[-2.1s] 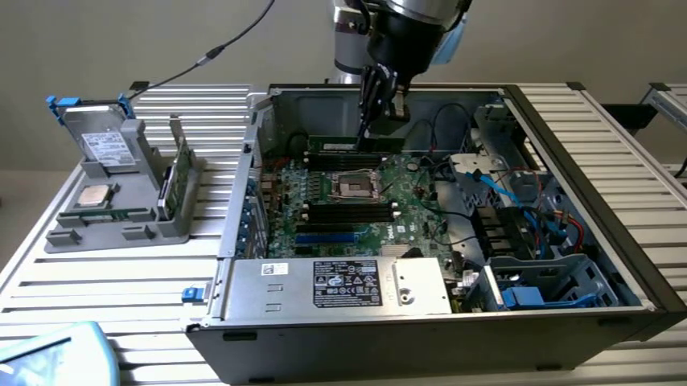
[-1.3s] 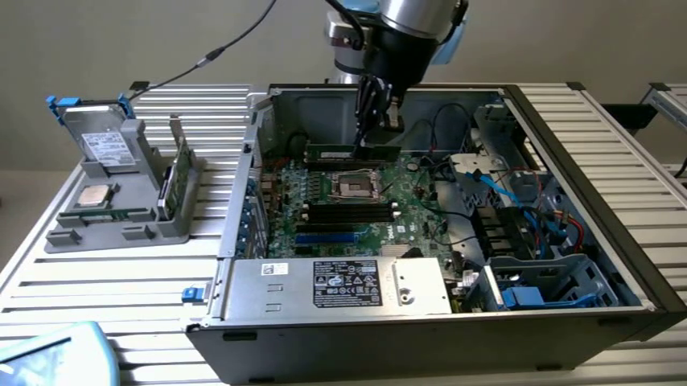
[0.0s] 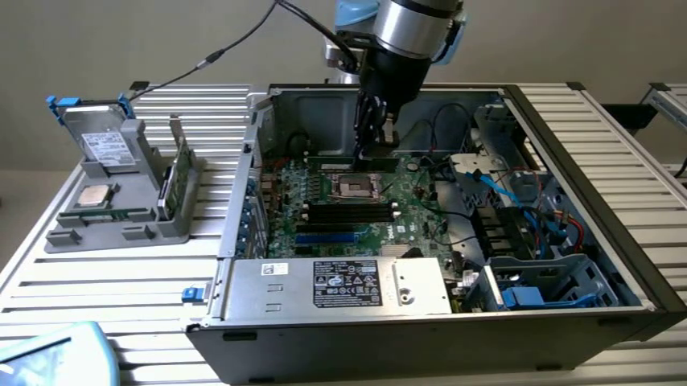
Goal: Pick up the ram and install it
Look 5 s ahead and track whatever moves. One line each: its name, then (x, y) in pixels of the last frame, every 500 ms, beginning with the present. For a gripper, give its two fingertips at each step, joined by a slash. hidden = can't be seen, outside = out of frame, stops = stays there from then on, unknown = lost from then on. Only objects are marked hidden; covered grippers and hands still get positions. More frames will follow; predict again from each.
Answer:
green RAM stick: (352, 165) (352, 169) (353, 173) (353, 177) (353, 181) (353, 185) (353, 188) (352, 192) (351, 195) (350, 199) (350, 204)
gripper: (358, 165)/(358, 167) (359, 169)/(360, 171) (360, 173)/(361, 175) (360, 177)/(360, 179) (360, 180)/(360, 182) (359, 184)/(359, 186) (358, 188)/(358, 190) (357, 191)/(358, 193) (356, 195)/(357, 197) (355, 199)/(356, 201) (355, 203)/(356, 205)

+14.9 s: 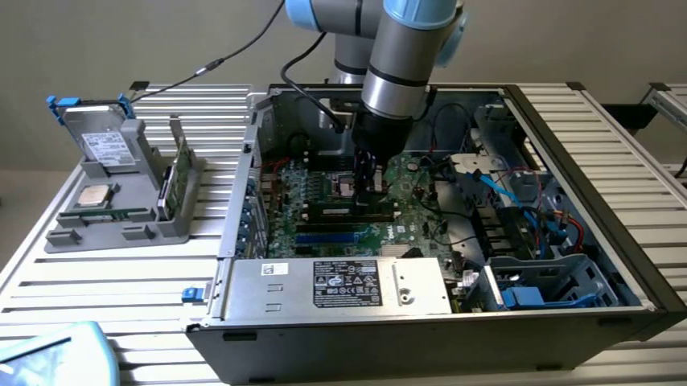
gripper: (356, 210)/(357, 212) (356, 210)/(357, 212) (356, 209)/(357, 212) (355, 205)/(358, 216) (355, 200)/(358, 218) (354, 195)/(358, 213) (354, 193)/(358, 210) (355, 197)/(357, 208) stops

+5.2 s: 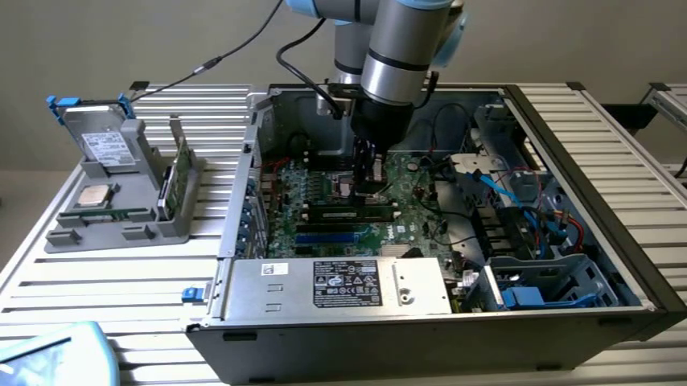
gripper: (356, 202)/(356, 202) (356, 202)/(356, 202) (362, 202)/(362, 202) (371, 202)/(371, 202) (376, 202)/(376, 202) stops

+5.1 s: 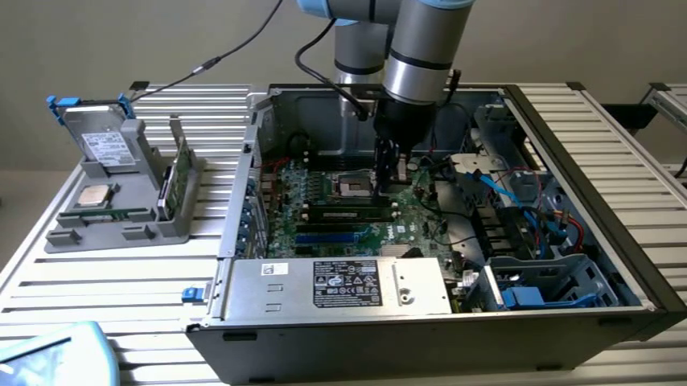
gripper: (379, 204)/(379, 204) (378, 200)/(378, 200) (374, 200)/(374, 200) (368, 200)/(368, 201) (361, 201)/(361, 201) (353, 201)/(353, 201) (345, 201)/(345, 201) (342, 203)/(342, 203) stops

